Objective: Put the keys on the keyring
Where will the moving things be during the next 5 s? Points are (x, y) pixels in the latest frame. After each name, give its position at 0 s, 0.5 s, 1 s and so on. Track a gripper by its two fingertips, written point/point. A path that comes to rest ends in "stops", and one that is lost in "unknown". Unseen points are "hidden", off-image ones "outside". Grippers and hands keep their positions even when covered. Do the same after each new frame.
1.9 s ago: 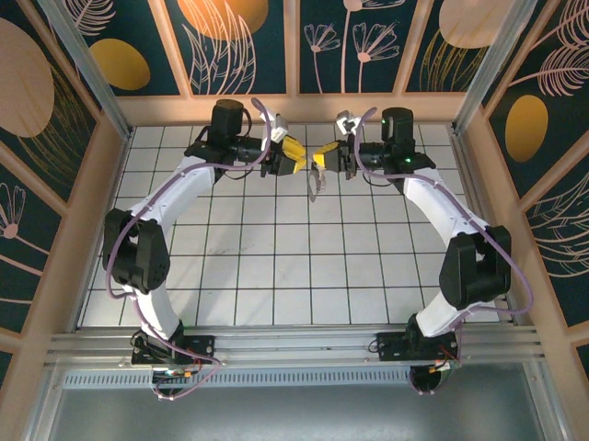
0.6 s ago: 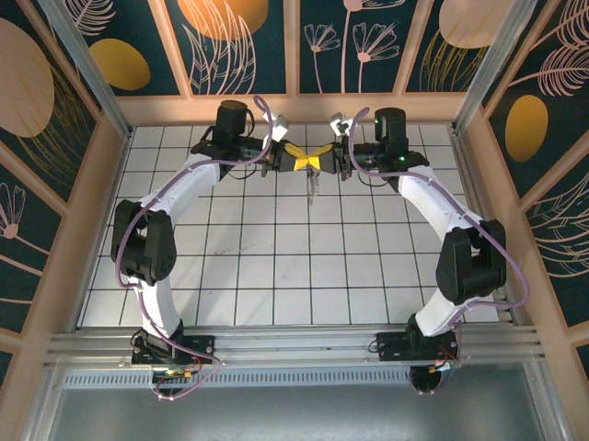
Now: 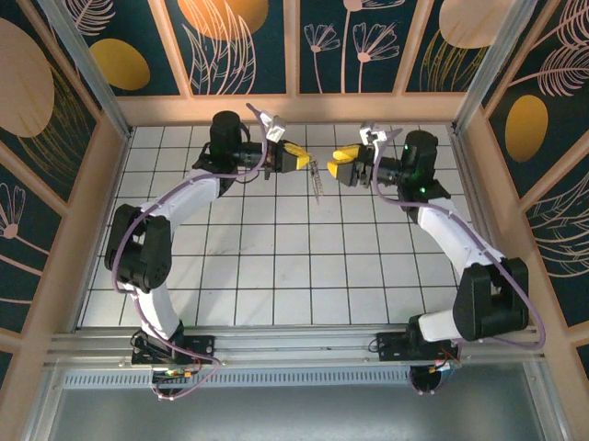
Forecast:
metal keyring with holder plate and key: (316, 178) (307, 174) (307, 174) (307, 175) (311, 176) (303, 178) (298, 179) (301, 176) (308, 170) (311, 169) (312, 167)
robot's left gripper: (308, 158)/(308, 158) (306, 152)/(306, 152) (307, 152)/(307, 152) (307, 153)/(307, 153) (309, 154)/(309, 154) (309, 152)/(309, 152) (309, 152)/(309, 152) (309, 152)/(309, 152) (307, 147)/(307, 147) stops
robot's right gripper: (329, 164)/(334, 155) (323, 173)/(328, 162) (314, 173)/(319, 163) (318, 170)/(323, 160) (315, 166)/(318, 158) (314, 168)/(314, 168) (310, 171)/(310, 171) (315, 176)/(318, 170) (336, 158)/(342, 151) (326, 149)/(331, 143) (317, 149)/(319, 145)

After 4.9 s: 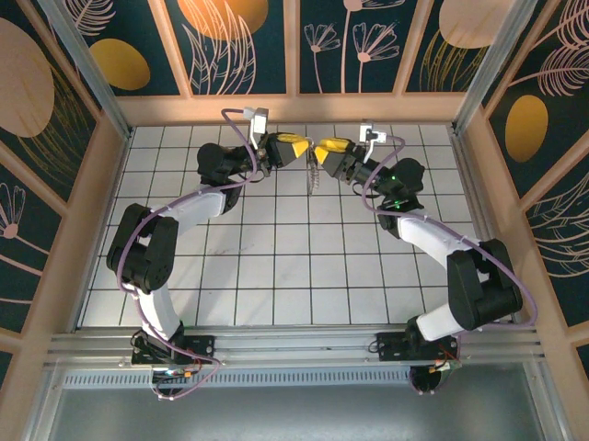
metal keyring with holder plate and key: (313, 167) (307, 164) (303, 162) (306, 165) (312, 167) (312, 168) (307, 168) (311, 164) (320, 172) (314, 179) (313, 181)
robot's left gripper: (307, 143)/(307, 143) (307, 142)/(307, 142) (307, 142)/(307, 142) (308, 143)/(308, 143) (309, 143)/(309, 143) (309, 144)/(309, 144) (310, 144)/(310, 144) (310, 141)/(310, 144) (305, 132)/(307, 138) (306, 138)/(307, 146) (309, 150)/(309, 157)
robot's right gripper: (318, 148)/(321, 142) (316, 149)/(316, 149) (311, 149)/(311, 149) (323, 155)/(327, 151) (322, 152)/(328, 143) (315, 150)/(320, 141) (314, 144)/(315, 143) (316, 144)/(316, 144) (324, 147)/(324, 147) (322, 156)/(322, 156) (318, 159)/(318, 159)

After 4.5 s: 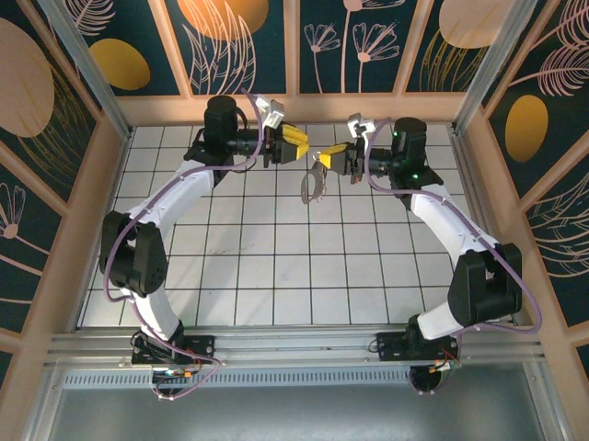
metal keyring with holder plate and key: (314, 179) (313, 181) (312, 183) (311, 185) (312, 182) (314, 176) (314, 176) (311, 176) (310, 178) (304, 176) (295, 172)
robot's left gripper: (306, 139)/(307, 146) (309, 150)/(309, 157) (313, 156)/(313, 161) (312, 160)/(312, 163) (314, 164)/(314, 164) (314, 151)/(314, 151) stops
robot's right gripper: (322, 156)/(322, 156) (318, 159)/(318, 159) (316, 160)/(316, 160) (315, 161)/(315, 161) (322, 160)/(325, 153) (332, 171)/(340, 163) (319, 170)/(329, 162) (318, 161)/(323, 156) (316, 165)/(316, 165) (310, 167)/(310, 167) (308, 169)/(308, 169)

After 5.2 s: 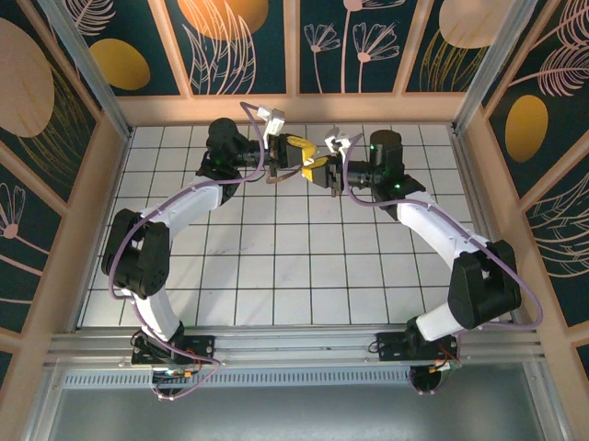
metal keyring with holder plate and key: (291, 170) (296, 168) (301, 165) (306, 163) (308, 164) (312, 165) (309, 165) (309, 166) (320, 163) (319, 166) (318, 170)
robot's left gripper: (315, 149)/(315, 149) (316, 149)/(316, 149) (314, 146)/(314, 146) (308, 136)/(308, 136) (311, 138)/(311, 138) (312, 139)/(312, 139) (312, 139)/(312, 139) (312, 139)/(312, 139) (309, 133)/(311, 137) (301, 125)/(303, 131) (307, 138)/(308, 144)
robot's right gripper: (304, 170)/(304, 170) (318, 180)/(321, 174) (341, 156)/(348, 150) (340, 139)/(346, 136) (330, 132)/(334, 130) (320, 133)/(323, 131) (317, 136)/(319, 135) (316, 137)/(316, 137) (328, 134)/(328, 134) (328, 136)/(328, 136) (322, 142)/(322, 142)

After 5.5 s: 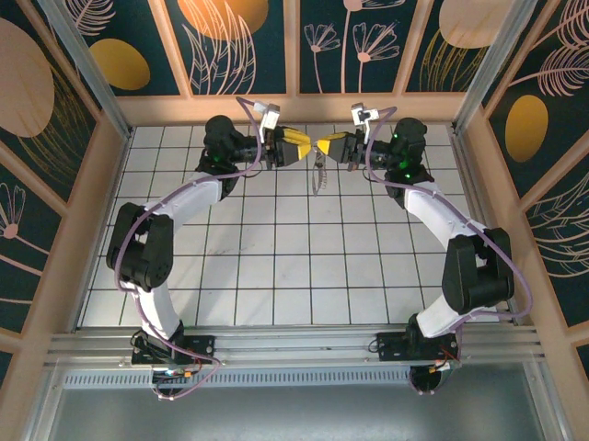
metal keyring with holder plate and key: (319, 171) (314, 171) (313, 170) (313, 169) (314, 169) (312, 171) (311, 171) (307, 168) (302, 163) (308, 161) (309, 164)
robot's right gripper: (320, 143)/(320, 143) (316, 142)/(316, 142) (316, 142)/(316, 142) (328, 150)/(333, 143) (323, 166)/(329, 156) (317, 169)/(321, 161) (320, 168)/(320, 168) (311, 166)/(311, 166) (310, 168)/(311, 166) (332, 176)/(339, 171) (340, 144)/(346, 143)

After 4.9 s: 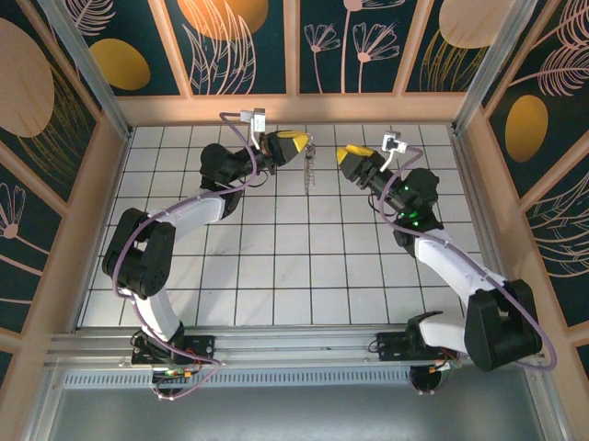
metal keyring with holder plate and key: (309, 164) (311, 164) (313, 166) (313, 167) (311, 168) (325, 167) (323, 174) (318, 179) (317, 179) (317, 177) (322, 177)
robot's left gripper: (306, 137)/(306, 137) (309, 138)/(309, 138) (311, 140)/(311, 140) (313, 142)/(313, 142) (313, 142)/(313, 142) (310, 138)/(312, 142) (311, 138)/(313, 144) (315, 147)/(316, 153) (318, 150)/(319, 155) (318, 152)/(318, 152) (321, 151)/(321, 151)
robot's right gripper: (341, 150)/(348, 147) (327, 142)/(331, 141) (322, 137)/(326, 136) (318, 136)/(320, 135) (318, 137)/(318, 137) (333, 138)/(333, 138) (329, 139)/(329, 139) (323, 148)/(323, 148) (320, 147)/(320, 147) (320, 146)/(320, 146) (331, 147)/(336, 142)

